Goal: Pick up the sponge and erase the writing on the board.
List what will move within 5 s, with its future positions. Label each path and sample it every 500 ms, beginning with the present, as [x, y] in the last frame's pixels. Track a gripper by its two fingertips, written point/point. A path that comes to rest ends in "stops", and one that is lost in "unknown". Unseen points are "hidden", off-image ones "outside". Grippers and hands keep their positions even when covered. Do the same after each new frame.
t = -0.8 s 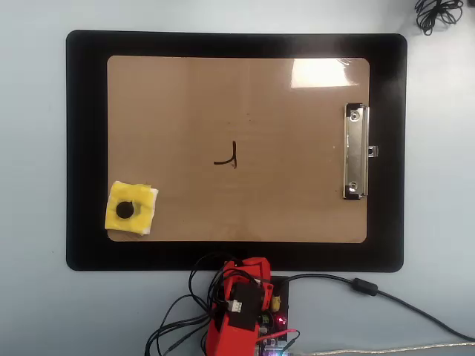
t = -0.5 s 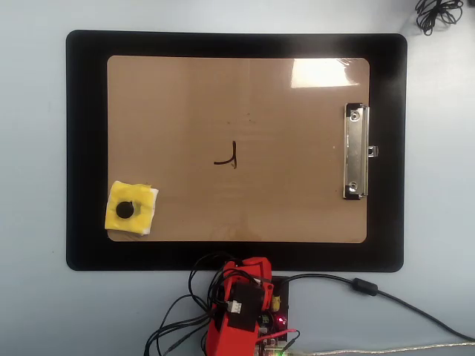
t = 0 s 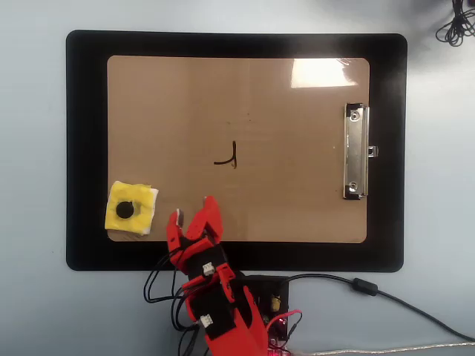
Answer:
yellow sponge with black knob: [131, 208] [131, 208] [131, 208] [131, 208] [131, 210] [153, 200] [197, 177] [241, 154] [227, 149] [221, 174] [220, 177]
red robot gripper: [179, 210]/[209, 197] [123, 230]/[152, 205] [117, 222]/[141, 197] [111, 214]/[135, 191] [114, 206]/[126, 193] [140, 190]/[156, 181] [188, 163]/[203, 159] [236, 136]/[250, 138] [221, 131]/[234, 131] [214, 156]/[227, 156] [213, 159]/[225, 158]

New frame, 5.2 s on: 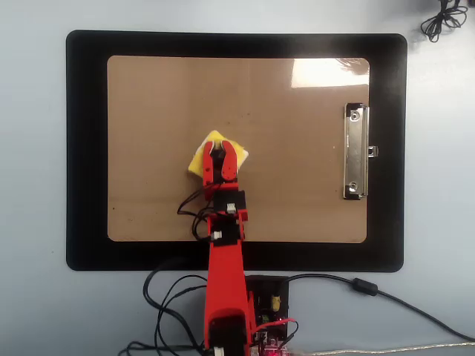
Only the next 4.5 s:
yellow sponge with black knob: [218, 160] [230, 174] [223, 174] [216, 174] [198, 181] [163, 196] [128, 212] stops
red robot gripper: [211, 142]/[223, 141] [224, 154]/[237, 154] [216, 155]/[228, 154] [208, 156]/[220, 154] [187, 164]/[199, 160] [147, 183]/[159, 176] [107, 202]/[119, 191] [89, 208]/[114, 186] [229, 234]/[240, 238] [230, 261]/[240, 262]

